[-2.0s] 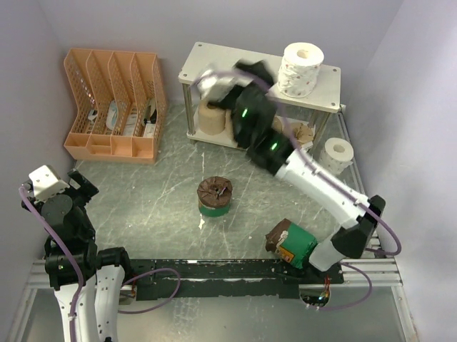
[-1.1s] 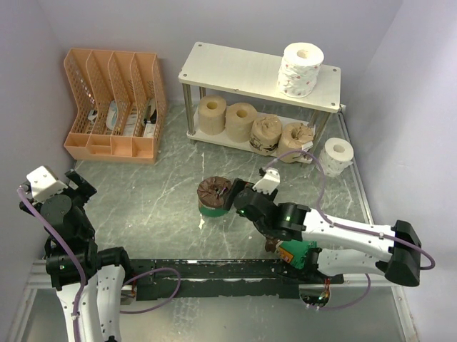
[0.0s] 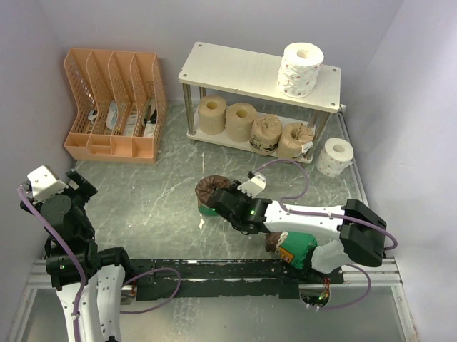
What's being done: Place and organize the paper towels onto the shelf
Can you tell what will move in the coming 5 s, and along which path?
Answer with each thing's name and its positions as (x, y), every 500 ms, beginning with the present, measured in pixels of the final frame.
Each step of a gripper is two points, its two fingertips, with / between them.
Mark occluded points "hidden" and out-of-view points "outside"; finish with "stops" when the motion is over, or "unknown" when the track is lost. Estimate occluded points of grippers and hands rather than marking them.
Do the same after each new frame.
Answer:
green and brown wrapped roll: (213, 195) (205, 194) (197, 192) (196, 188) (194, 120) (201, 70) (204, 46) stops
robot's left gripper: (48, 193)/(76, 175) (48, 193)/(76, 175) (48, 193)/(76, 176) (48, 193)/(76, 175) (48, 193)/(76, 175) (48, 193)/(76, 176) (48, 193)/(76, 176) (49, 193)/(77, 175) (107, 150)/(132, 154) (227, 186)/(236, 200) (263, 216)/(271, 228)
robot's right gripper: (222, 194)/(226, 197) (214, 194)/(219, 197) (205, 194)/(210, 196) (209, 189)/(210, 190) (206, 120)/(207, 121) (212, 43)/(214, 43) (217, 48)/(220, 50) (204, 42)/(232, 55) (249, 99)/(281, 107) (307, 103)/(334, 121) (307, 117)/(334, 134)

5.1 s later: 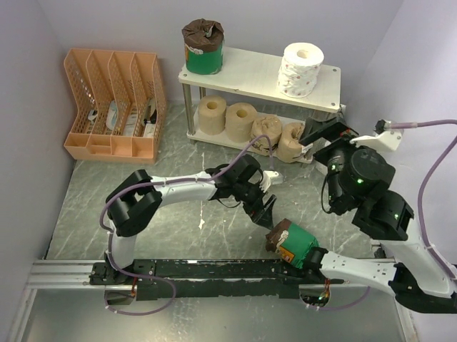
green and brown wrapped roll: (292, 243) (292, 244) (291, 246) (294, 241) (284, 212) (264, 150) (253, 85) (246, 71) (251, 66) (257, 63) (261, 62)
robot's left gripper: (265, 217)/(272, 229) (273, 226)/(281, 239) (277, 234)/(284, 250) (284, 242)/(285, 243) (271, 214)/(271, 215) (246, 148)/(246, 149) (238, 88)/(237, 89) (233, 62)/(229, 66) (240, 44)/(237, 49) (246, 33)/(241, 42) (248, 19)/(240, 31)
robot's right gripper: (310, 117)/(337, 135) (319, 124)/(345, 143) (323, 130)/(349, 149) (328, 133)/(353, 152) (338, 132)/(362, 152) (336, 135)/(360, 153) (326, 144)/(352, 158) (324, 143)/(351, 156) (314, 147)/(341, 159) (308, 146)/(337, 158) (302, 147)/(331, 157)

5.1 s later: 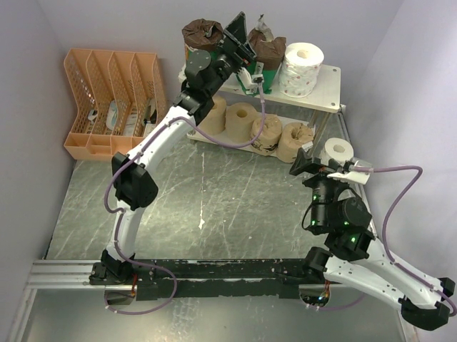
green and brown wrapped roll: (261, 61) (261, 61) (261, 62) (261, 62) (262, 62) (263, 61) (264, 61) (268, 61) stops
white patterned paper roll: (335, 157) (335, 157) (335, 157) (335, 157) hidden hidden (336, 157) (337, 158) (344, 157) (374, 130) (378, 98)
white patterned paper roll: (300, 70) (300, 70) (300, 70) (300, 70) (300, 70) (302, 68) (304, 67) (308, 67) stops
kraft-wrapped paper roll: (295, 142) (295, 142) (295, 142) (295, 142) (295, 141) (295, 139) (296, 136) (300, 134) stops
robot's left gripper: (247, 15)/(239, 30) (225, 9)/(222, 25) outside/(176, 10) (111, 39)/(145, 68) (96, 68)/(131, 94) (97, 82)/(129, 107) (102, 77)/(133, 102) (106, 80)/(134, 105) (106, 79)/(135, 104) (108, 74)/(136, 99) (106, 73)/(134, 97)
robot's right gripper: (301, 147)/(331, 157) (308, 141)/(337, 159) (328, 160)/(355, 175) (303, 153)/(331, 150) (320, 156)/(344, 145) (319, 151)/(339, 141) (322, 154)/(338, 147) (328, 153)/(335, 150) (339, 156)/(342, 155) (360, 144)/(364, 144) (383, 84)/(389, 83)

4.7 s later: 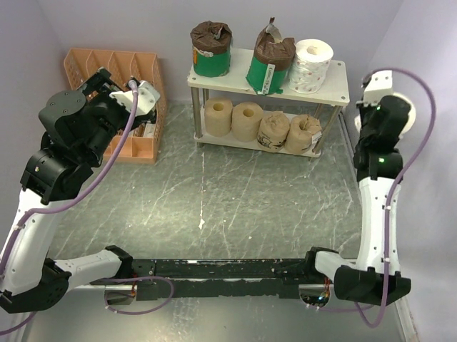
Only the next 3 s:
green and brown wrapped roll: (271, 61) (271, 61) (269, 61) (263, 62) (256, 63) stops
white patterned paper roll: (387, 118) (372, 83) (350, 65) (339, 62) (333, 63) stops
white patterned paper roll: (311, 66) (311, 66) (307, 65) (299, 64) (292, 63) stops
robot's left gripper: (106, 74)/(135, 99) (102, 70)/(132, 93) (92, 67)/(124, 89) (87, 65)/(120, 87) (85, 65)/(119, 86) (59, 62)/(102, 79) (50, 110)/(87, 111)
robot's right gripper: (379, 110)/(385, 109) (365, 75)/(371, 74) (336, 57)/(341, 54) (321, 53)/(325, 50) (314, 56)/(345, 40) (288, 58)/(328, 52) (164, 178)/(189, 167)

